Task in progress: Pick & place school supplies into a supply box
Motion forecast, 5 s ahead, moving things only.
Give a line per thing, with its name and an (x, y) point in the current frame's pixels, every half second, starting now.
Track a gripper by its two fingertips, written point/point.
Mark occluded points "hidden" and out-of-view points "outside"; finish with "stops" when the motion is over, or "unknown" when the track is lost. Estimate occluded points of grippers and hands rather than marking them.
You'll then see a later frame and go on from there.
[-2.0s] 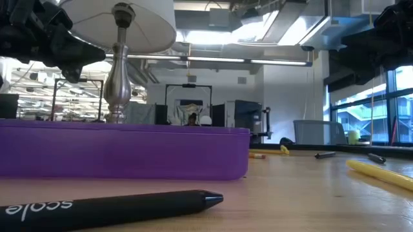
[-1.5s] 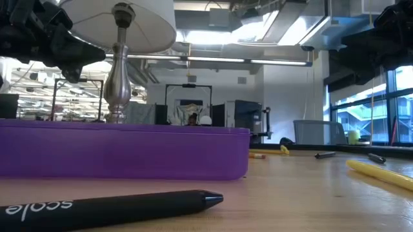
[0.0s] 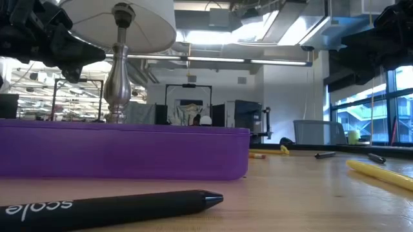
robot's left gripper: (104, 55)/(104, 53) (104, 55)/(104, 53) (104, 55)/(104, 53) (104, 55)/(104, 53) (103, 54)/(102, 52) (98, 50)/(96, 47) (102, 51)/(100, 49) (103, 54)/(94, 44) (93, 46)/(76, 32) (84, 43)/(62, 27) (62, 48)/(34, 26)

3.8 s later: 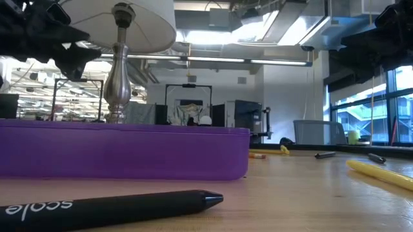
purple plastic supply box: (120, 151) (120, 151) (120, 151) (120, 151) (120, 151) (120, 151) (120, 151) (120, 151) (120, 151) (121, 147) (122, 142)
robot's left gripper: (100, 53)/(88, 38) (84, 36)/(62, 20) (77, 50)/(55, 33) (31, 50)/outside outside outside outside outside outside outside outside

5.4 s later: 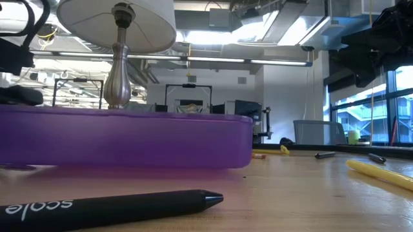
purple plastic supply box: (123, 139) (123, 144) (123, 149) (123, 151) (123, 151) (122, 151) (120, 151) stops
blue-handled scissors: (8, 167) (35, 118) (63, 69) (96, 79) (107, 131) (103, 156) (100, 161) (97, 165) stops
robot's left gripper: outside outside outside (101, 89)/(95, 82) (91, 148)/(84, 148) (89, 161)/(78, 163) (95, 159)/(79, 162) (92, 138)/(75, 133) (70, 69)/(41, 51) outside outside

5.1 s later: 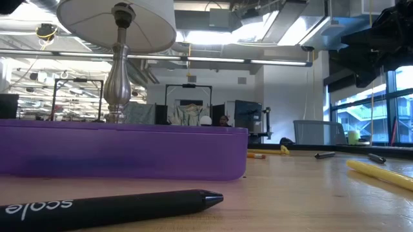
black and clear pen: hidden hidden hidden hidden (77, 96) (111, 104) (138, 116) (145, 129) (140, 152) (138, 167) (138, 168)
robot's left gripper: outside outside outside outside (85, 100)/(80, 99) (165, 110)/(165, 110) (179, 131)/(179, 130) (188, 134)/(189, 133) (187, 160)/(188, 160) (181, 160)/(182, 159) (183, 64)/(183, 53)

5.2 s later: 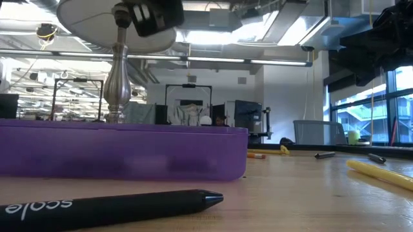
black pen with white logo: (100, 211) (100, 211) (100, 211) (100, 211) (100, 211) (100, 211) (100, 211) (101, 211) (100, 214) (102, 194) (120, 90)
robot's left gripper: (179, 24)/(177, 8) outside (152, 7)/outside (88, 21)/outside (46, 147)/outside outside outside outside outside outside (86, 93)/(82, 96)

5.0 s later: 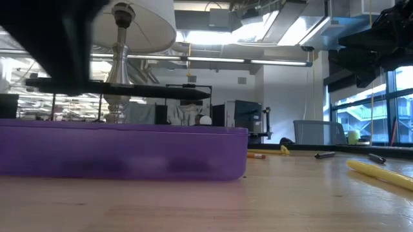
black pen with white logo: (117, 89) (152, 103) (148, 96) (147, 100) (129, 143) hidden hidden hidden hidden hidden hidden
robot's left gripper: (82, 93)/(78, 96) (123, 104)/(121, 107) (120, 96)/(118, 98) (123, 99)/(121, 100) (93, 137)/(92, 139) (96, 154)/(93, 157) (101, 150)/(93, 155) (133, 50)/(125, 46) (86, 4)/outside (54, 18)/(40, 3) (45, 18)/(28, 4)
robot's right gripper: (339, 38)/(329, 54) (339, 38)/(329, 54) (339, 38)/(329, 54) (339, 38)/(329, 54) (339, 38)/(329, 54) (339, 38)/(329, 54) (339, 38)/(329, 54) (339, 38)/(329, 53) (339, 38)/(329, 54) (337, 41)/(327, 59) (312, 32)/(310, 49)

